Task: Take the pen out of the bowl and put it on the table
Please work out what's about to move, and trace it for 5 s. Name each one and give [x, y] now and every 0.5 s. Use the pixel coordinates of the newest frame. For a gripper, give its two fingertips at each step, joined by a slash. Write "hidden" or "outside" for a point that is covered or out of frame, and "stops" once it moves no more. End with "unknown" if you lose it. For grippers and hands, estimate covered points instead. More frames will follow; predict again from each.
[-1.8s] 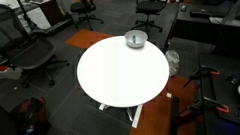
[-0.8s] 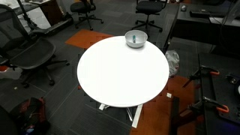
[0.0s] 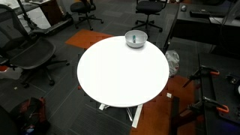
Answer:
gripper: outside [159, 3]/[145, 1] [153, 14]/[139, 13] [151, 21]/[137, 21] [148, 26]/[135, 26] [145, 31]/[133, 31] [143, 34]/[132, 35] [142, 37]/[131, 38] [139, 41]/[131, 41] [135, 42]/[133, 42] [134, 39]/[132, 39]

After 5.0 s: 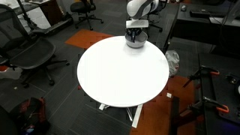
teal marker pen: [133, 38] [134, 31] [131, 29] [126, 32] [123, 37] [122, 41] [120, 46] [119, 49] [118, 53] stops
gripper: [134, 39]/[132, 39] [135, 31]/[132, 31] [131, 28]/[129, 28] [125, 32]/[123, 32] [122, 37]/[119, 37] [120, 42]/[118, 43] [120, 45]/[118, 46] [122, 44]/[114, 46] [121, 41]/[109, 44] [122, 34]/[110, 38] [130, 27]/[118, 31]

